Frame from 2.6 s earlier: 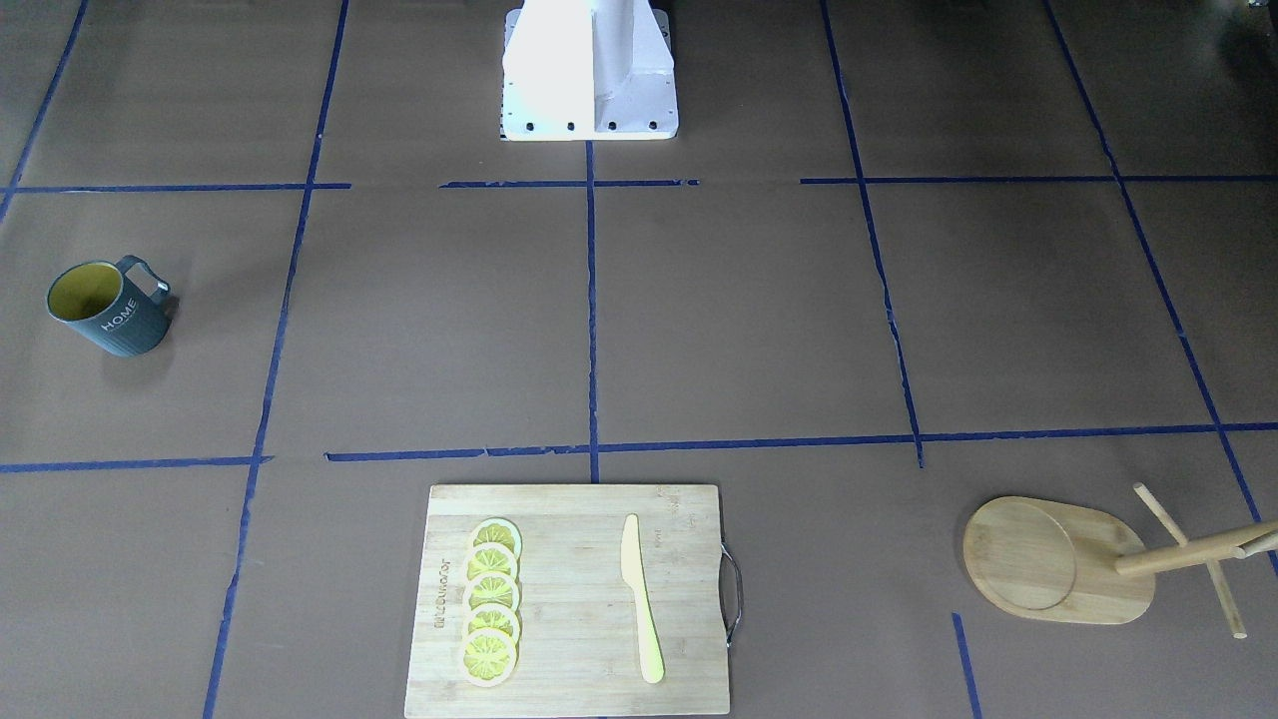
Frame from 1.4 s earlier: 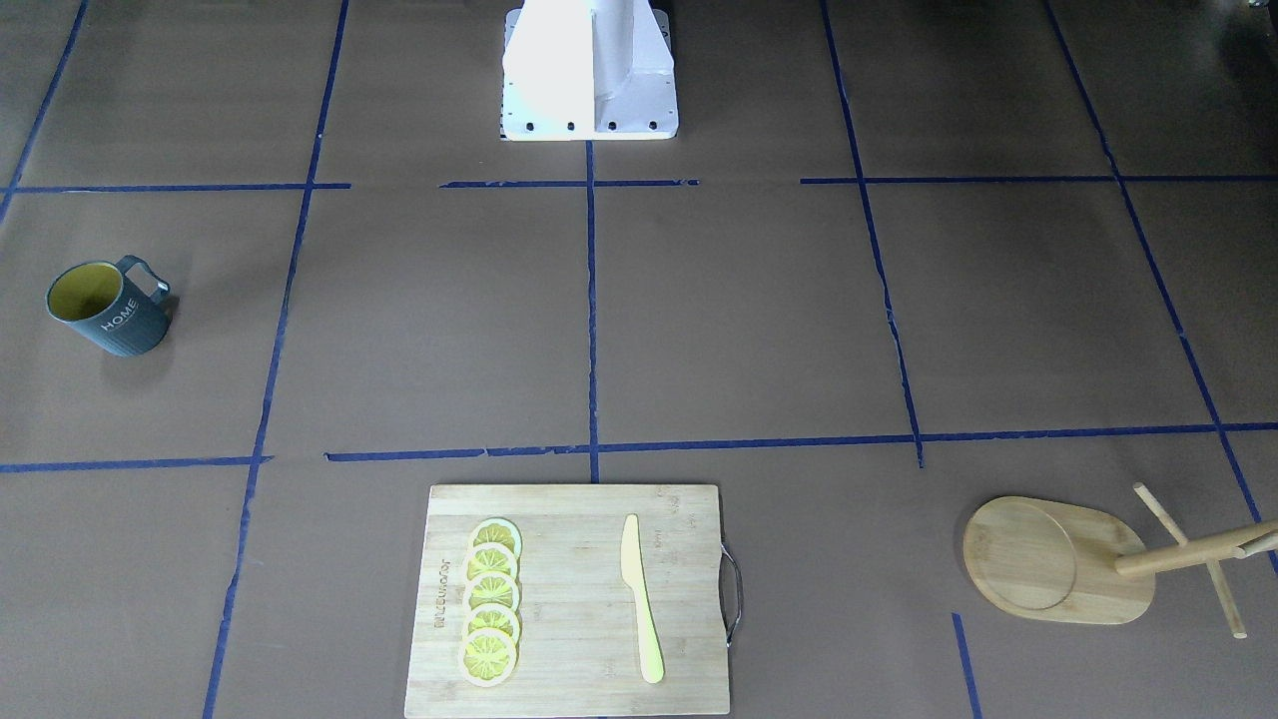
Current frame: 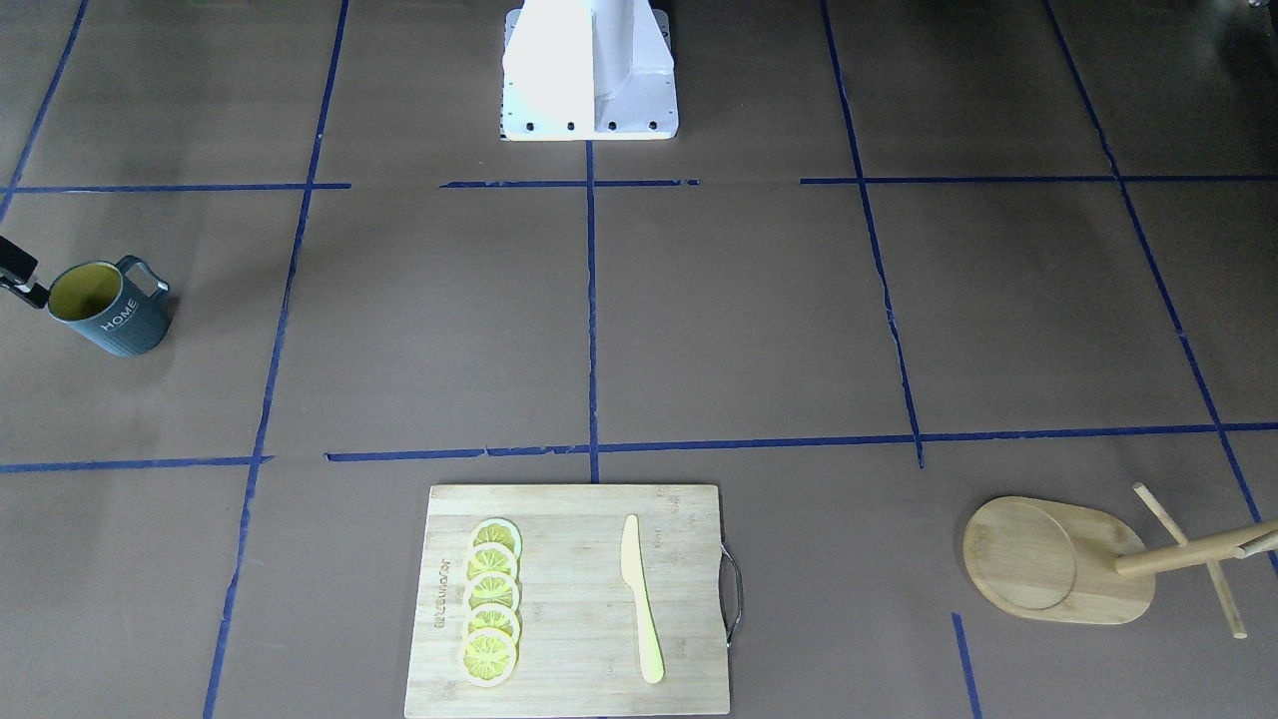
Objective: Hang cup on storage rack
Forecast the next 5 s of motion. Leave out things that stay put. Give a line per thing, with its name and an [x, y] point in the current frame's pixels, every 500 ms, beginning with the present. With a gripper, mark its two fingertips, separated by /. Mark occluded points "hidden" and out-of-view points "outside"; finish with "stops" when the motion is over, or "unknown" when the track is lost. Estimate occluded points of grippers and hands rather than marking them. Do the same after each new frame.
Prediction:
blue mug with yellow interior: [112, 308] [112, 308] [112, 308] [113, 303] [114, 296] [241, 294] [420, 294] [575, 295] [587, 307] [600, 319] [609, 328]
robot's right gripper: [23, 296]/outside [58, 289]/outside [71, 293]/[2, 294] [54, 295]/[47, 295] [46, 282]/[43, 282] [144, 278]/[140, 278] [422, 260]/[418, 259] [540, 265]/[536, 264] [567, 283]/[565, 281] [574, 292]/[571, 291] [583, 296]/[561, 285]

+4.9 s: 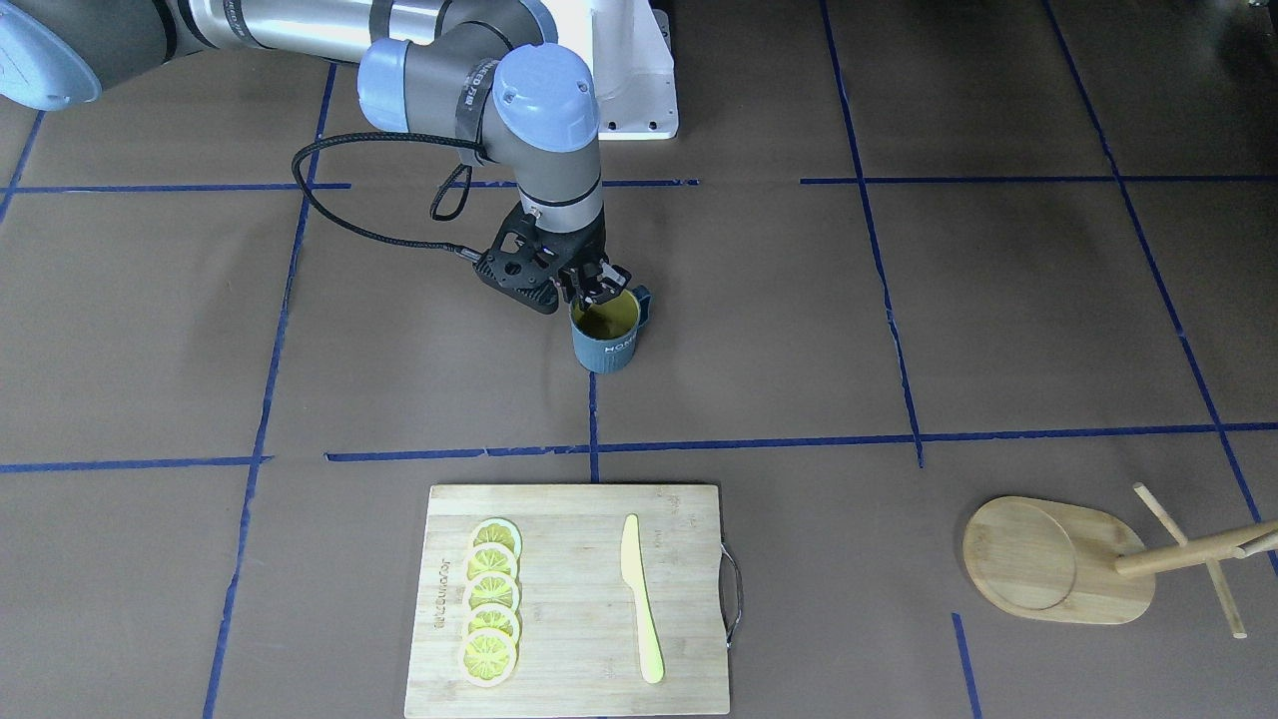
robot's left gripper: outside outside outside outside/[1276, 297] [1149, 249]/[1073, 237] [929, 293]/[856, 261] [760, 307]/[705, 255] [682, 300]/[637, 247] [664, 322]/[621, 274] [657, 331]/[624, 296] [636, 313]/[625, 302]
robot's right gripper: [578, 295]/[564, 288] [600, 297]/[549, 272] [591, 295]/[525, 265] [475, 297]/[403, 272] [384, 319]/[307, 298] [276, 339]/[189, 330] [95, 357]/outside outside outside stops

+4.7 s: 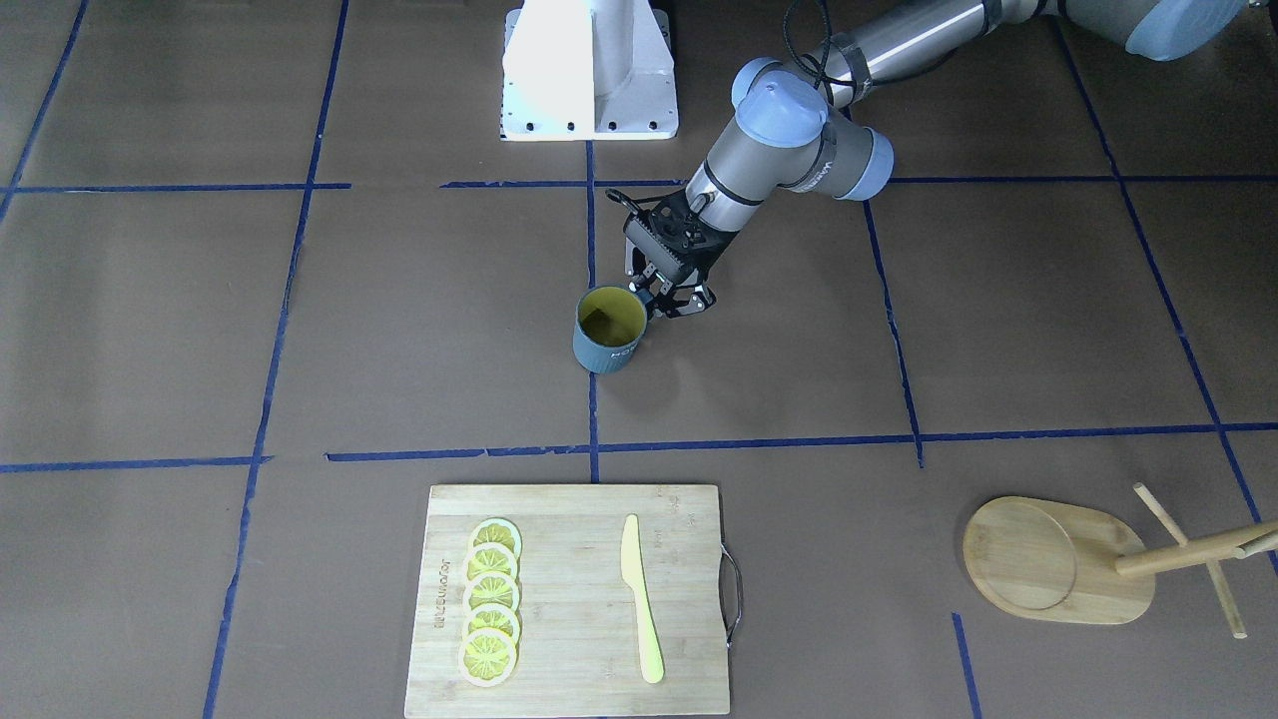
blue mug with yellow interior: [611, 330] [627, 335] [695, 379] [771, 413] [844, 458] [916, 515] [968, 519] [1016, 514] [1064, 509] [1115, 537] [1166, 565]
robot's left gripper: [645, 323]/[629, 306] [645, 315]/[633, 304] [709, 353]/[693, 344] [762, 373]/[748, 369] [803, 408]/[795, 407] [864, 465]/[865, 468] [938, 485]/[953, 488] [971, 442]/[994, 442] [1009, 453]/[1036, 451] [1073, 493]/[1101, 491] [1107, 520]/[1136, 519]

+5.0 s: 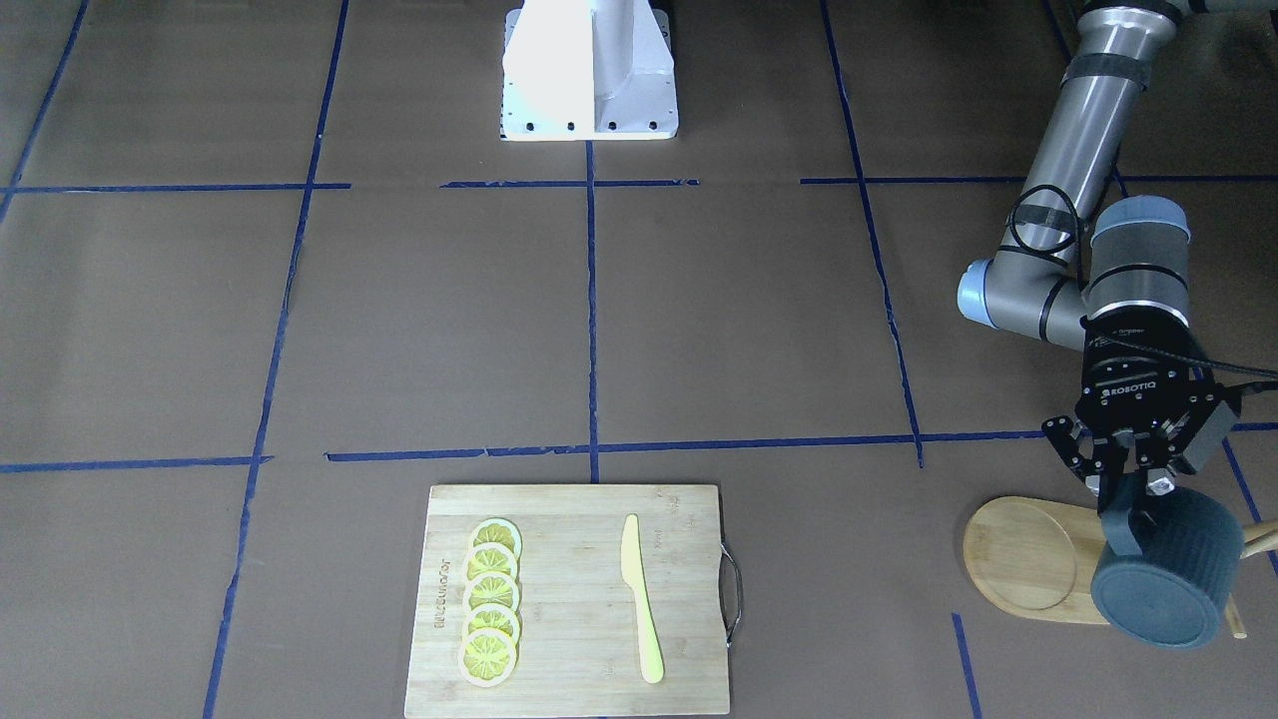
blue mug with yellow interior: [1166, 565] [1191, 582] [1215, 598] [1210, 585] [1194, 560] [1189, 546] [1201, 549] stops
robot's left gripper: [1107, 520]/[1136, 519] [1128, 548]/[1157, 547] [1158, 556]/[1188, 556] [1166, 555]/[1196, 555] [1165, 526]/[1193, 525] [1120, 496]/[1147, 496] [1156, 500]/[1185, 500] [1167, 508]/[1196, 508] stops

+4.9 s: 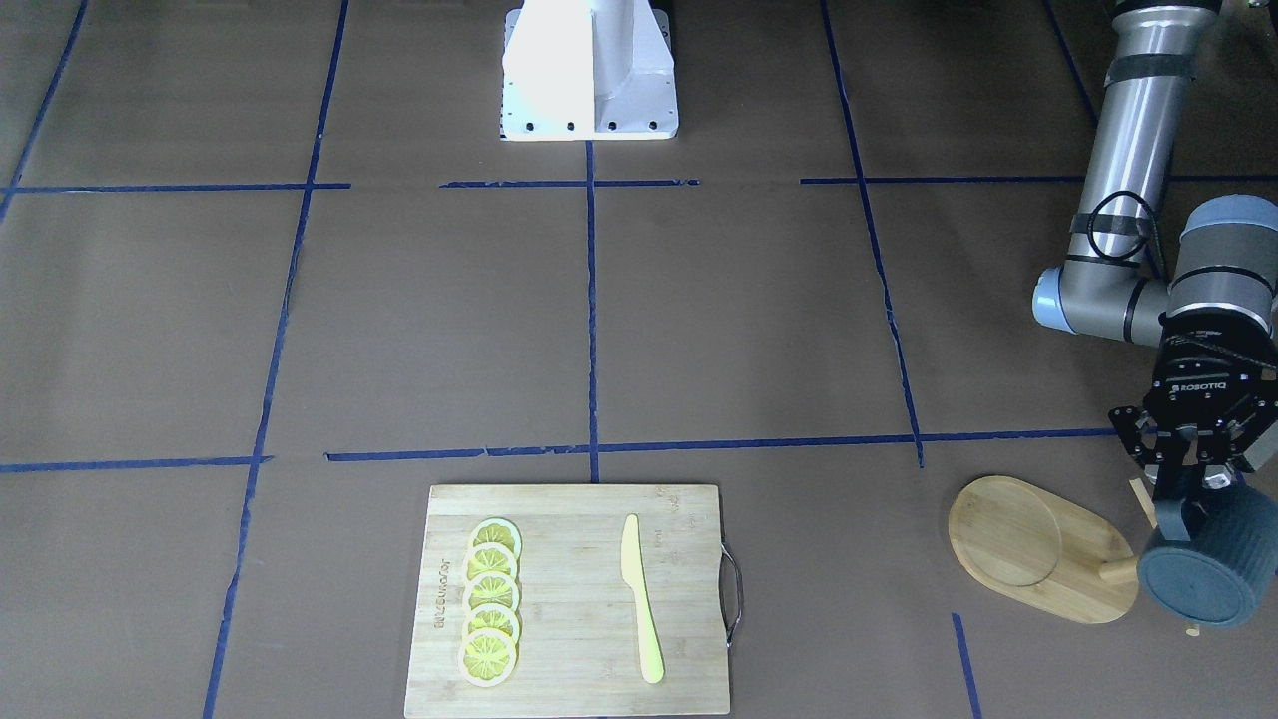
robot's left gripper: [1160, 510]/[1188, 511] [1175, 512]/[1213, 514] [1172, 513]/[1227, 515] [1171, 505]/outside [1197, 499]/outside [1227, 478]/outside outside outside outside outside outside

